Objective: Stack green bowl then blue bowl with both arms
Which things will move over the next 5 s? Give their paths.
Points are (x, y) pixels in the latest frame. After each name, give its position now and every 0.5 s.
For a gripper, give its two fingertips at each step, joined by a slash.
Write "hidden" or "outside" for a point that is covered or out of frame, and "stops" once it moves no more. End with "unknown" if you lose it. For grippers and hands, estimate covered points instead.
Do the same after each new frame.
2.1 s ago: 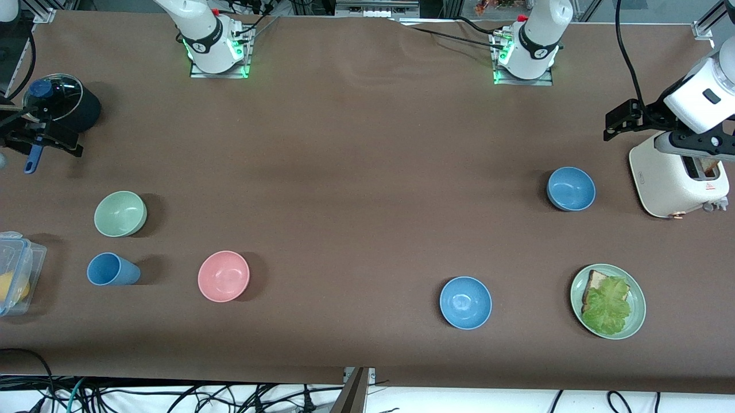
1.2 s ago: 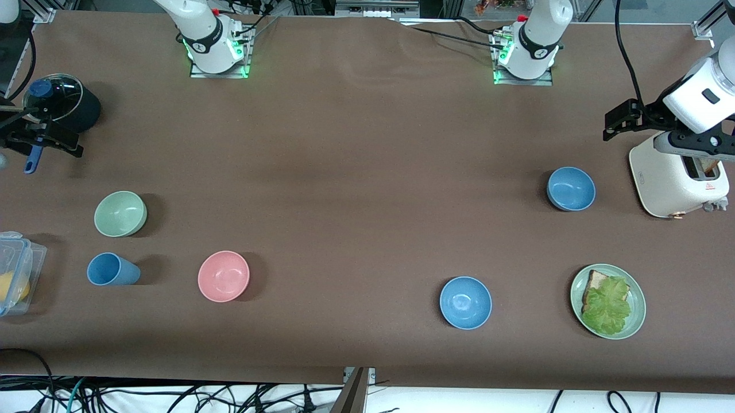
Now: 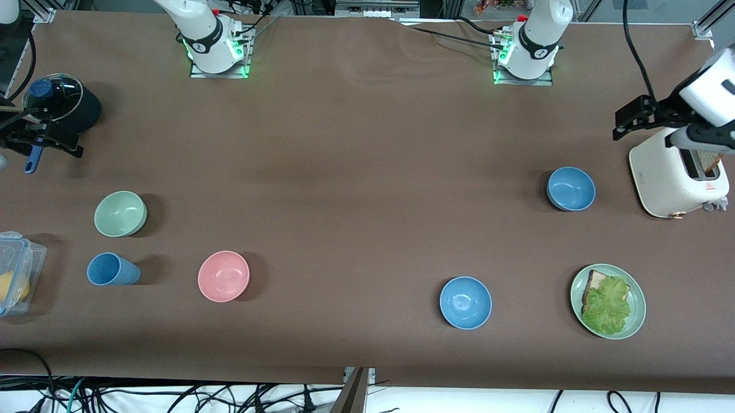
robot's left gripper: (616, 136)/(664, 142) (610, 127)/(658, 135) (607, 131)/(655, 138) (611, 132)/(658, 138) (607, 134)/(654, 140) (598, 138)/(644, 146) (597, 139)/(643, 146) (595, 139)/(640, 147) (600, 139)/(646, 147) (600, 139)/(647, 146) (606, 139)/(653, 146)
robot's right gripper: (32, 152)/(79, 153) (32, 152)/(79, 153) (32, 152)/(79, 153) (40, 162)/(83, 165) (25, 174)/(61, 177) (53, 196)/(80, 195) (70, 204)/(95, 203) (87, 215)/(109, 215) (98, 217)/(119, 217) (111, 217)/(117, 217) (115, 220)/(116, 220)

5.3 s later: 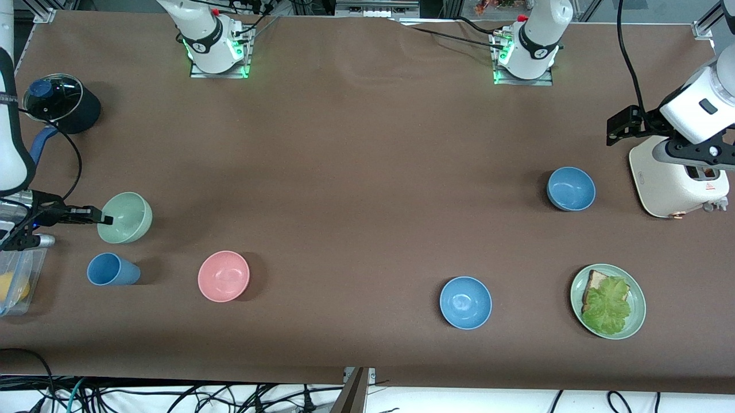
green bowl: (125, 218) (164, 221) (230, 220) (306, 213) (374, 201) (406, 183) (410, 177) stops
robot's left gripper: (610, 141)/(658, 147) (598, 150)/(645, 156) stops
robot's right gripper: (110, 221)/(111, 221) (142, 223)/(143, 223) (208, 220)/(209, 220) (298, 213)/(299, 213) (357, 198)/(358, 198) (386, 177)/(387, 177) (390, 173)/(391, 173) (388, 173)/(392, 174) (379, 179)/(406, 183) (309, 211)/(343, 210) (196, 233)/(231, 231)

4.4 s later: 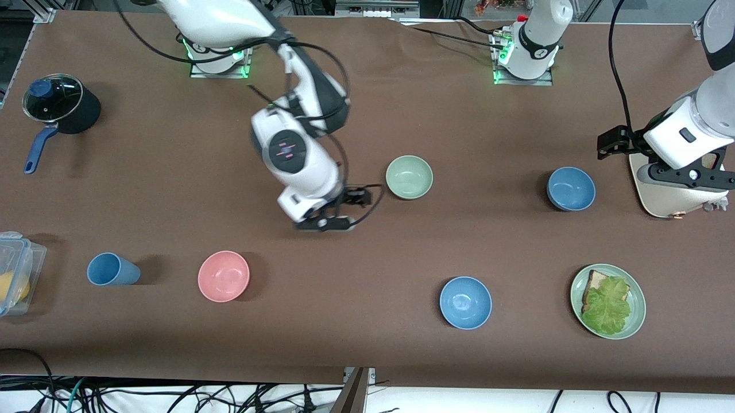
robot's left gripper: (601, 154)/(647, 160) (601, 154)/(647, 161) (601, 155)/(647, 161) (601, 155)/(647, 161) (601, 155)/(647, 161) (601, 155)/(647, 161) (601, 155)/(648, 161) (603, 156)/(650, 162) (615, 158)/(658, 161) (613, 162)/(649, 162) (598, 168)/(626, 165)
robot's right gripper: (328, 205)/(362, 204) (219, 232)/(253, 230) (136, 220)/(173, 222) (55, 194)/(100, 199) (19, 168)/(66, 174) (20, 161)/(67, 164) stops

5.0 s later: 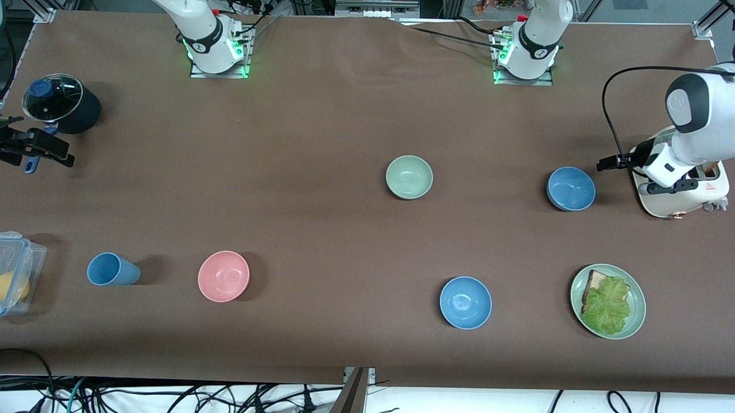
blue bowl: (571, 189) (570, 188) (569, 187) (568, 186) (537, 177) (504, 169) (429, 172) (410, 168) stops
robot's left gripper: (599, 167)/(627, 164) (589, 180)/(614, 175) (575, 183)/(597, 177) (579, 182)/(584, 180) (608, 162)/(610, 161) (534, 163)/(535, 163) (446, 168)/(448, 168) (428, 164)/(429, 164) (432, 159)/(433, 159) (430, 162)/(431, 162) (427, 165)/(429, 164)

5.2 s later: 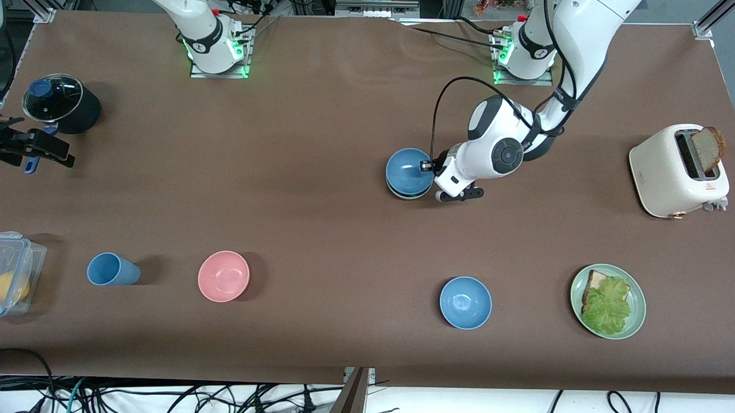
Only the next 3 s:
robot's left gripper: (427, 166)/(430, 166) (429, 165)/(452, 162) (523, 184)/(556, 181) (575, 172)/(618, 172) (570, 170)/(614, 171) (582, 156)/(629, 156) (589, 149)/(637, 148)

